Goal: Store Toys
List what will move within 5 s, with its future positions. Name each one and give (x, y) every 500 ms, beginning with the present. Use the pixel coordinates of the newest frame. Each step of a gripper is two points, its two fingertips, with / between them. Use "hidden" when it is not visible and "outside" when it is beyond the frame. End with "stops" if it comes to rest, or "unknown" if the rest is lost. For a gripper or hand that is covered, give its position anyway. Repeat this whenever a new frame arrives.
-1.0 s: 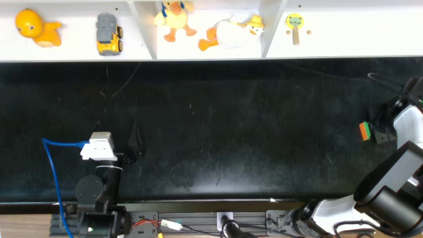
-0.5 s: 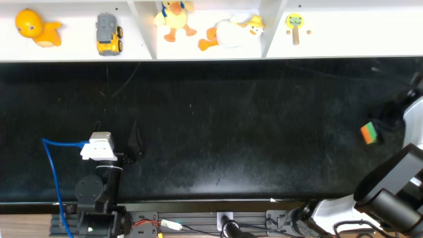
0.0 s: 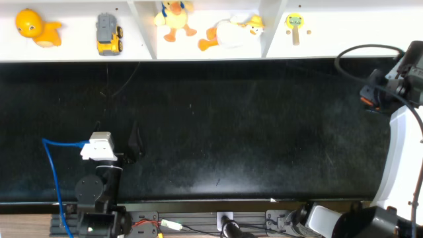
Rubik's cube: (372, 99) (367, 104) (391, 58) (382, 44) (372, 31) (367, 19) (365, 23) stops
robot's right gripper: (368, 90)/(382, 97) (365, 92)/(379, 98) (378, 57)/(395, 57) (366, 34)/(380, 32) (362, 30)/(375, 29) (358, 20)/(371, 19) (350, 30)/(379, 35) (333, 50)/(367, 54) (308, 88)/(348, 84) (306, 102)/(346, 98) (307, 106)/(349, 101)

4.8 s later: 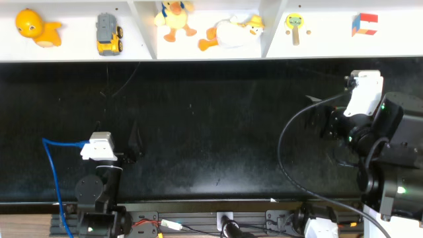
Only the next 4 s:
robot's right gripper: (306, 102)/(346, 98) (293, 113)/(338, 98) (276, 123)/(309, 115) (275, 124)/(305, 116) stops

